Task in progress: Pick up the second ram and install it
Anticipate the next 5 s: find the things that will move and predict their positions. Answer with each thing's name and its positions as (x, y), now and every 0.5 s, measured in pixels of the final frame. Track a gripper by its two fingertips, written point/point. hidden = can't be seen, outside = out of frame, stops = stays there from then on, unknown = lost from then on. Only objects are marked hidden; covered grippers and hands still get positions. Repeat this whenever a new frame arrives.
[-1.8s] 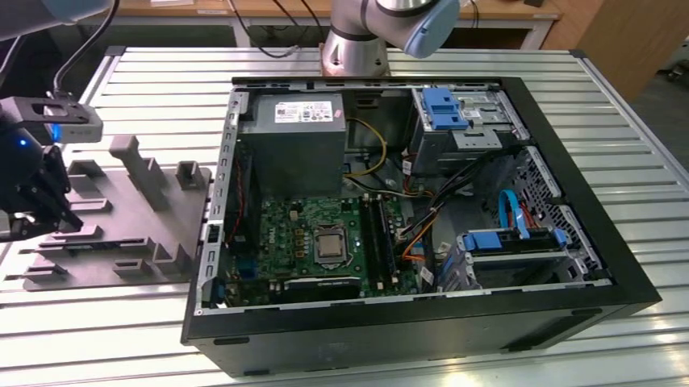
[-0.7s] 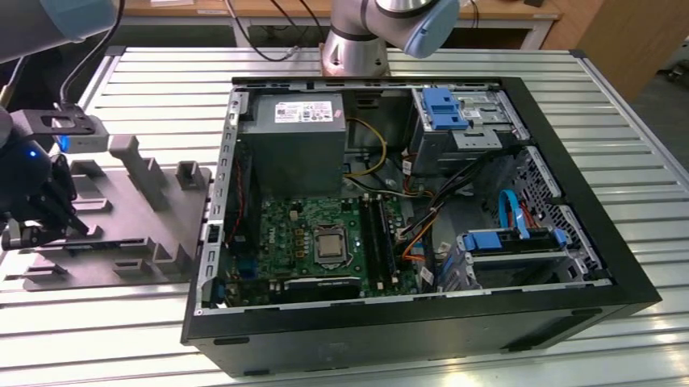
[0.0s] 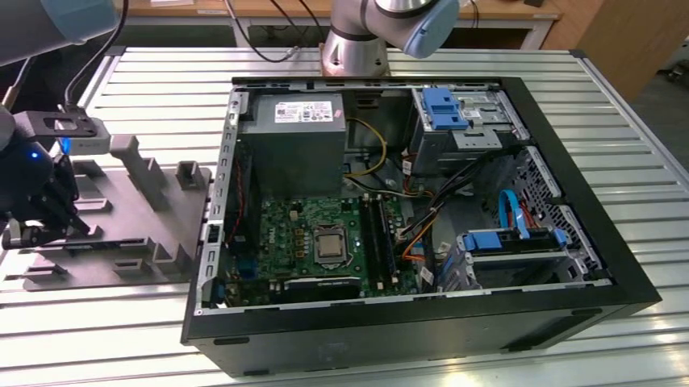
gripper: (89, 243)/(89, 243) (88, 244)/(88, 244) (90, 246)/(90, 246) (89, 247)/(89, 247) (89, 247)/(89, 247) (89, 247)/(89, 247) (92, 240)/(88, 255) (95, 239)/(89, 260) stops

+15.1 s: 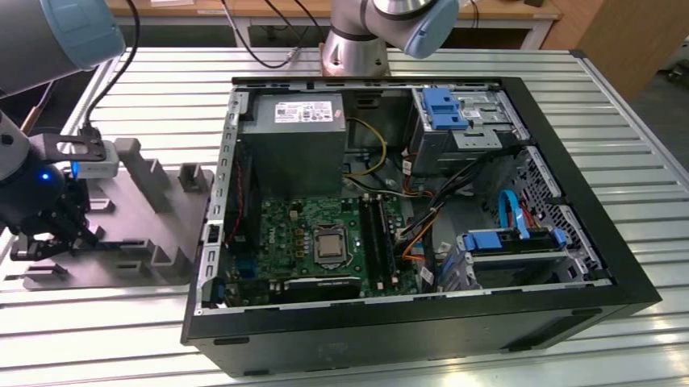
dark RAM stick: (95, 246) (94, 246) (93, 245) (93, 245) (91, 244) (90, 244) (90, 243) (86, 239) (81, 234) (76, 228) (67, 219)
gripper: (99, 252)/(98, 253) (99, 252)/(98, 253) (98, 251)/(97, 252) (98, 252)/(97, 252) (97, 251)/(97, 252) (97, 251)/(97, 252) (97, 251)/(96, 252) (93, 247)/(92, 248) (86, 242)/(86, 243) (78, 235)/(78, 235) (68, 226)/(67, 227)

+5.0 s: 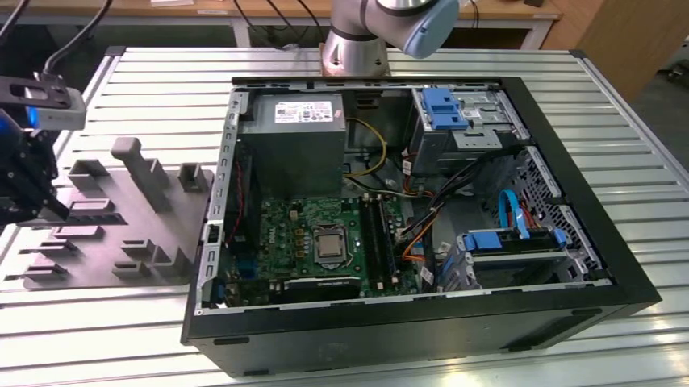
dark RAM stick: (67, 219) (56, 209) (45, 198) (33, 187) (18, 173) (3, 156) (0, 142) (0, 133) stops
gripper: (68, 226)/(67, 227) (56, 216)/(56, 217) (44, 205)/(43, 206) (31, 193)/(30, 194) (16, 180)/(15, 181) outside outside outside outside outside outside

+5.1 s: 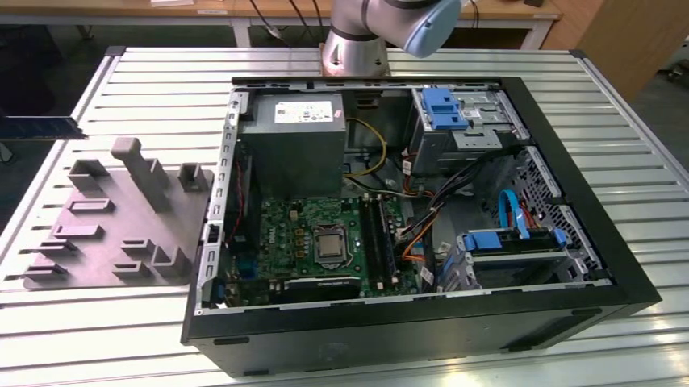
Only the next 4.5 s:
dark RAM stick: (3, 128) (26, 128) (51, 128) (76, 127) (103, 126) (128, 125) (155, 124) (183, 124) (203, 124) (228, 124)
gripper: (1, 137)/(0, 138) (27, 135)/(26, 136) (52, 134)/(51, 135) (77, 133)/(77, 134) (103, 132)/(102, 133) (127, 131)/(127, 132) (152, 130)/(152, 131) (177, 129)/(177, 130) (201, 128)/(201, 129) (225, 127)/(225, 128)

